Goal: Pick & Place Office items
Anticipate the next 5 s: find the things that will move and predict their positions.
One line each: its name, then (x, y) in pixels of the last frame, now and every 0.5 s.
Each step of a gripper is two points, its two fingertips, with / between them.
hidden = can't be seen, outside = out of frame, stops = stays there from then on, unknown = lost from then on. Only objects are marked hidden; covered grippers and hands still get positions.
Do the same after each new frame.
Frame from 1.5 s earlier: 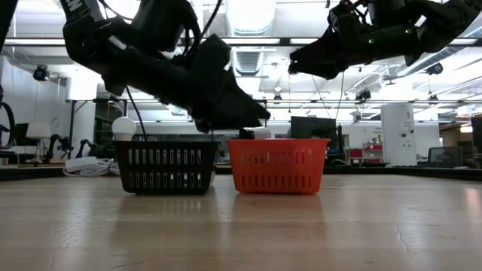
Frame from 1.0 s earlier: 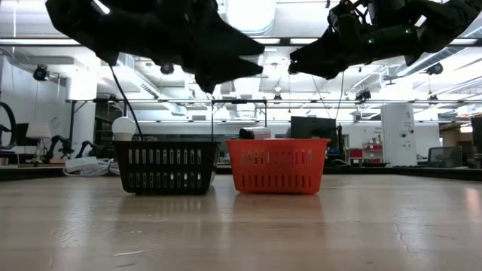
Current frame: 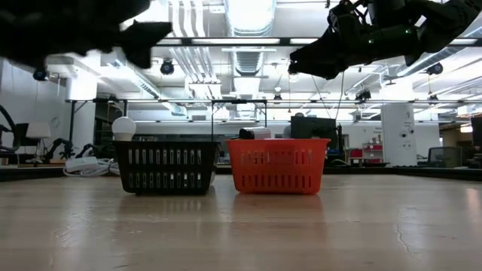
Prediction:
robot's left gripper: (174, 23)/(152, 1) (135, 41)/(109, 24) (125, 46)/(100, 33) (127, 68)/(116, 57) (117, 53)/(99, 40) (118, 62)/(100, 46) stops
robot's right gripper: (289, 58)/(289, 69) (289, 58)/(289, 69) (289, 58)/(289, 69) (289, 59)/(289, 69) (289, 58)/(289, 69) (289, 58)/(289, 69) (289, 58)/(289, 69) (288, 50)/(290, 75) (287, 39)/(288, 67) (287, 47)/(289, 71) (305, 57)/(302, 77)

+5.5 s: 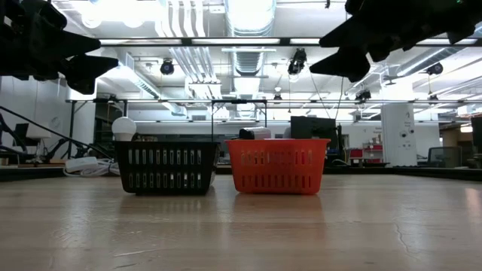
robot's right gripper: (319, 46)/(310, 70) (335, 36)/(321, 52) (329, 34)/(315, 51) outside/(328, 22) outside outside outside/(474, 39) outside outside outside outside

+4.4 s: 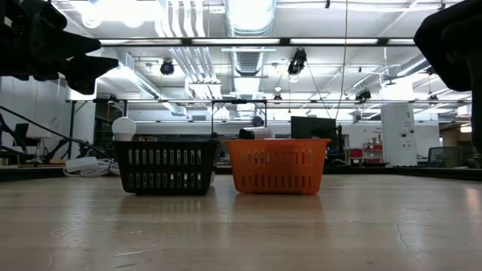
teal box: hidden hidden hidden hidden hidden (221, 12) (211, 46) (194, 102) (183, 145) (183, 163) (183, 163)
robot's right gripper: outside outside outside outside outside outside (178, 20)/(182, 27) (172, 90)/(177, 93) (171, 143)/(176, 145) (170, 157)/(175, 158) (169, 159)/(174, 160)

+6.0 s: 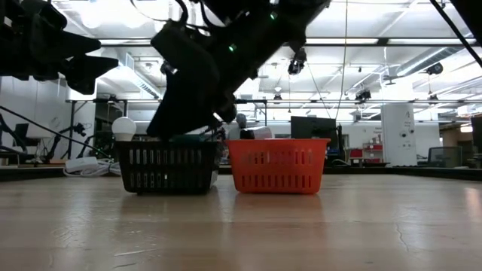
robot's right gripper: (151, 133)/(162, 137) (159, 85)/(170, 96) outside/(210, 8) outside/(260, 0) (259, 2)/(272, 17) outside (235, 7)/(245, 27) (355, 40)/(360, 61) outside outside outside

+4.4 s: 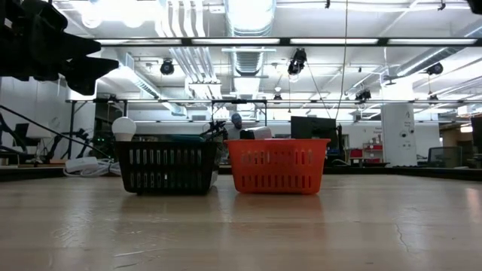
flat white box: hidden hidden hidden hidden hidden hidden hidden hidden (479, 192) (460, 193) (456, 193)
robot's right gripper: outside outside outside outside outside outside outside outside outside (449, 184)/(445, 188) (426, 126)/(420, 134)

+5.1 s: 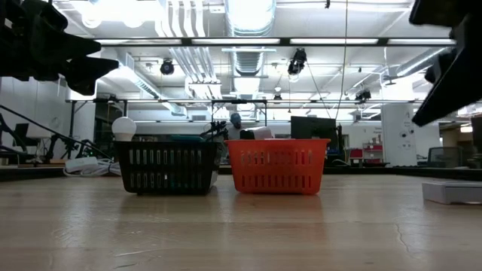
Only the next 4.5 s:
flat white box: (456, 193) (456, 193) (451, 192) (451, 192) (451, 192) (451, 192) (451, 192) (451, 191) (450, 191) (446, 191)
robot's right gripper: (427, 115)/(419, 122) outside/(465, 152) outside/(468, 190) outside/(480, 197) outside outside/(478, 206) outside/(470, 203) outside/(463, 180) outside/(456, 172) (479, 202)/(452, 188)

